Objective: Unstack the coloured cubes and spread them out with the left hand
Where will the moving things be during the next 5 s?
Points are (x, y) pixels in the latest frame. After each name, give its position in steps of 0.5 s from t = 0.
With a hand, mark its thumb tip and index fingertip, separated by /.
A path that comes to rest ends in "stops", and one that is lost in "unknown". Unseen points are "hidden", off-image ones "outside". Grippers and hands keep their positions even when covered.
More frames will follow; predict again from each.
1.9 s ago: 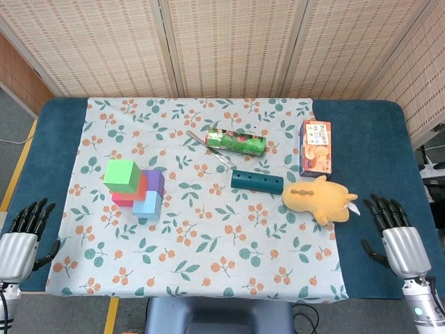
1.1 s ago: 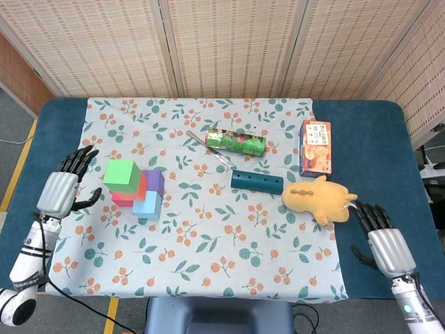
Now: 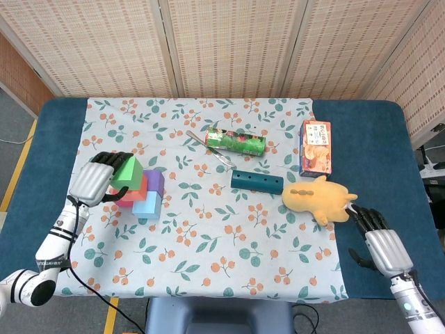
green cube: (127, 174) (97, 180) (82, 219) (88, 235) stops
orange cube: (131, 186) (131, 186) (131, 186) (131, 186) (131, 185) (131, 182) (132, 182) (135, 184) (149, 168) (169, 153) (177, 154)
left robot hand: (127, 188)/(133, 154) (97, 196)/(100, 161) (84, 233)/(87, 200) (90, 249)/(94, 215) (92, 243)/(96, 206) (116, 210)/(122, 172) (130, 199)/(138, 162) (137, 198)/(144, 166) (153, 181)/(159, 151) (170, 166)/(176, 136) (180, 168)/(188, 137)
right robot hand: (349, 249)/(346, 209) (348, 251)/(343, 212) (345, 254)/(339, 215) (345, 254)/(339, 215) (344, 254)/(339, 215) (342, 257)/(337, 217) (342, 257)/(336, 217) (343, 256)/(337, 216) (344, 255)/(339, 215) (348, 252)/(344, 212) (351, 250)/(348, 211)

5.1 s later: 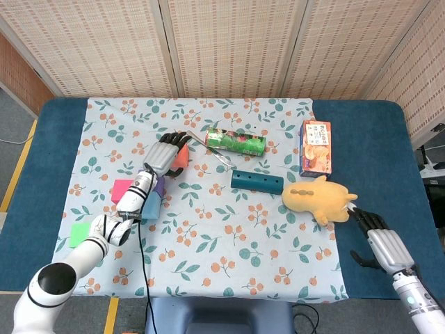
pink cube: (124, 193) (124, 193) (124, 193) (124, 193) (124, 191) (120, 184) (100, 161) stops
light blue cube: (147, 205) (147, 205) (147, 205) (147, 205) (147, 205) (147, 205) (147, 205) (147, 205) (147, 205) (154, 203) (169, 203)
left robot hand: (182, 168)/(191, 137) (168, 198)/(180, 164) (114, 202)/(123, 166) (118, 208)/(127, 175) (121, 205)/(130, 175) (118, 196)/(122, 169) (98, 173)/(99, 147) (106, 175)/(108, 143) (117, 205)/(124, 170) (143, 205)/(152, 175) (186, 227)/(204, 196)
right robot hand: (350, 251)/(348, 212) (342, 262)/(334, 222) (335, 267)/(326, 227) (333, 268)/(324, 228) (335, 266)/(327, 226) (336, 265)/(327, 225) (337, 263)/(329, 223) (336, 264)/(327, 225) (331, 270)/(321, 231) stops

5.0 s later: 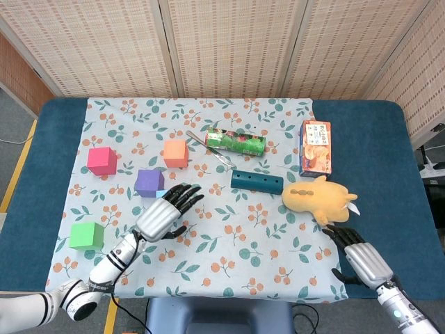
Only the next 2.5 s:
purple cube: (150, 183) (150, 183) (150, 183) (151, 175) (152, 163) (152, 164)
left robot hand: (186, 227)/(204, 196) (161, 213)/(175, 182) (137, 197)/(146, 165) (146, 183)/(154, 151) (147, 171)/(151, 138) (149, 179)/(152, 143)

